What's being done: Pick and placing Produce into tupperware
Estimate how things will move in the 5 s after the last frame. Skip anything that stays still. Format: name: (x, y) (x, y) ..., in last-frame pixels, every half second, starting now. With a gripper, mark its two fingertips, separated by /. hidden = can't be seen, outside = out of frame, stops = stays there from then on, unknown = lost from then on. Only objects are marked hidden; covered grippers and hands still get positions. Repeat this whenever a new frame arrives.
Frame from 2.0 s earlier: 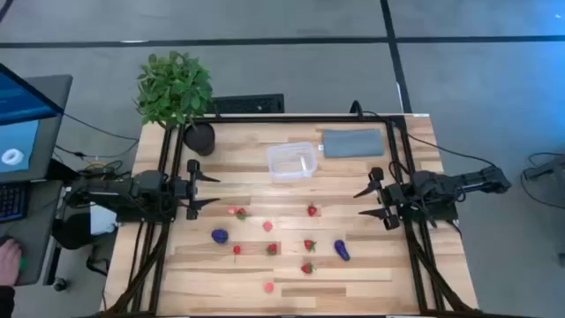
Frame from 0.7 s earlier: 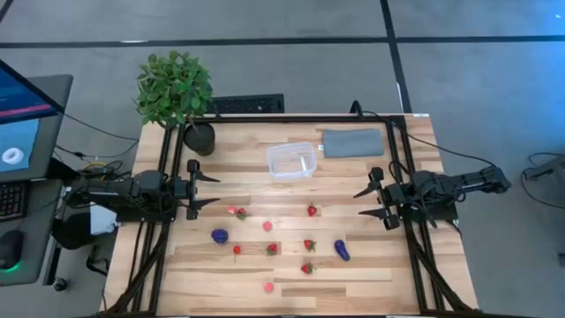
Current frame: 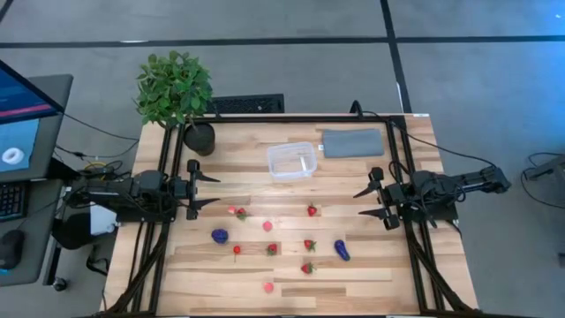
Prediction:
robot's left gripper: (221, 182)/(220, 198) (221, 182)/(220, 198) (220, 180)/(219, 193) (217, 165)/(216, 170) (216, 164)/(217, 169) (216, 164)/(218, 170) (220, 172)/(219, 176) (219, 173)/(217, 177) (219, 171)/(217, 174) (216, 176)/(211, 186) (236, 199)/(234, 212)
robot's right gripper: (358, 213)/(353, 197) (358, 213)/(353, 197) (358, 213)/(353, 197) (359, 210)/(354, 193) (392, 183)/(378, 172) (380, 170)/(373, 159) (370, 172)/(363, 163) (367, 174)/(359, 167) (344, 186)/(339, 180) (321, 210)/(322, 195) (324, 222)/(325, 206)

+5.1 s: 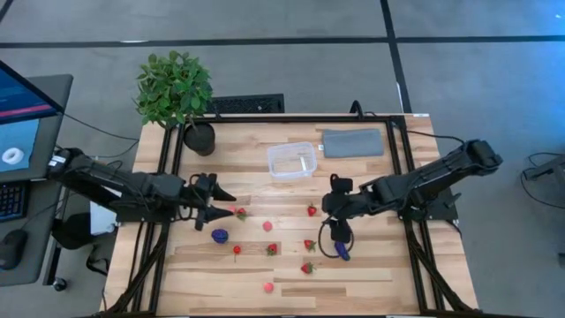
red strawberry: (312, 210) (312, 210) (312, 210) hidden hidden hidden hidden hidden hidden (295, 216) (295, 216)
robot's left gripper: (236, 200)/(234, 213) (228, 200)/(227, 212) (221, 198)/(220, 210) (218, 202)/(219, 212) (216, 202)/(217, 213) (215, 202)/(216, 213) (214, 202)/(215, 213) (214, 202)/(215, 213) (214, 200)/(216, 211) (214, 198)/(217, 208) (215, 195)/(218, 205)
robot's right gripper: (323, 222)/(324, 206) (311, 222)/(315, 208) (310, 213)/(319, 204) (310, 208)/(322, 204) (309, 204)/(322, 201) (306, 211)/(319, 208) (305, 212)/(318, 209) (296, 217)/(306, 208) (296, 223)/(301, 210) (299, 221)/(300, 205) (299, 218)/(298, 203)

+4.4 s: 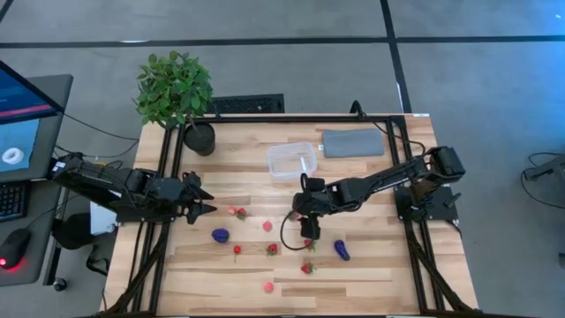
robot's right gripper: (298, 220)/(300, 205) (299, 219)/(298, 204) (298, 218)/(297, 203) (296, 222)/(295, 207) (295, 224)/(294, 209) (296, 223)/(296, 209) (303, 229)/(303, 215) (307, 228)/(306, 214) (309, 225)/(309, 211) (308, 223)/(309, 212) (304, 225)/(306, 213)

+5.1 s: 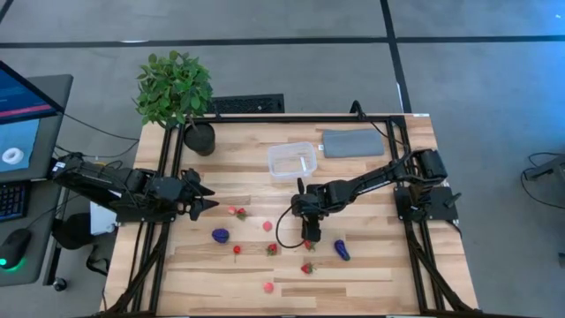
robot's right gripper: (304, 227)/(306, 213) (308, 224)/(310, 206) (316, 223)/(314, 206) (315, 227)/(313, 209) (315, 226)/(315, 208) (314, 224)/(316, 207) (311, 226)/(318, 210) (310, 223)/(321, 210) (308, 220)/(323, 212) (303, 225)/(318, 218) (304, 224)/(318, 216)

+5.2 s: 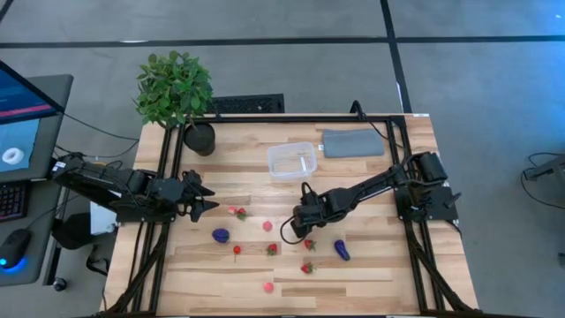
robot's right gripper: (303, 224)/(317, 216) (292, 223)/(306, 215) (292, 222)/(304, 211) (294, 226)/(299, 210) (295, 225)/(298, 209) (295, 226)/(297, 209) (296, 223)/(297, 205) (297, 224)/(297, 207) (297, 223)/(298, 206) (299, 224)/(299, 208) (298, 221)/(299, 211)

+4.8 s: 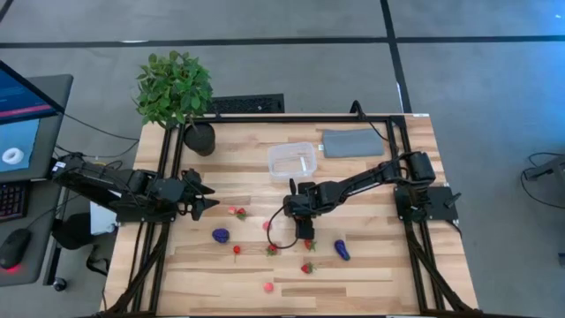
red strawberry: hidden hidden (287, 216) (281, 212) (277, 195) (281, 181) (288, 171) (295, 162) (297, 159) (289, 163) (282, 167)
robot's right gripper: (298, 222)/(299, 210) (296, 221)/(298, 212) (290, 221)/(292, 212) (280, 218)/(282, 210) (272, 203)/(275, 195) (275, 177)/(279, 169) (285, 161)/(289, 153) (295, 157)/(300, 151) (291, 160)/(296, 154) stops

